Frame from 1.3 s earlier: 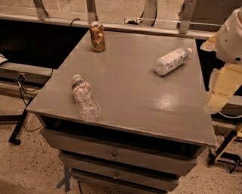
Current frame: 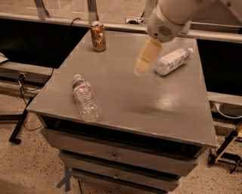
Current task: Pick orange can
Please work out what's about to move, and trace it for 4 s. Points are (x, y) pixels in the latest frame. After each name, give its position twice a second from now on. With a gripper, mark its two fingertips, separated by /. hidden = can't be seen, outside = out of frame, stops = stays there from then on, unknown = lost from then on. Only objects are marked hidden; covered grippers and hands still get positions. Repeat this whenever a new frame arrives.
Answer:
orange can: (98, 37) (98, 37) (98, 37) (98, 37) (98, 37) (98, 37) (98, 37) (100, 34) (104, 27)
robot gripper: (138, 73)/(147, 39) (122, 67)/(133, 37) (105, 60)/(120, 34) (98, 51)/(114, 32) (94, 45)/(107, 30) (91, 42)/(101, 29) (86, 40)/(95, 28) (91, 38)/(96, 29) (96, 31)/(100, 24)

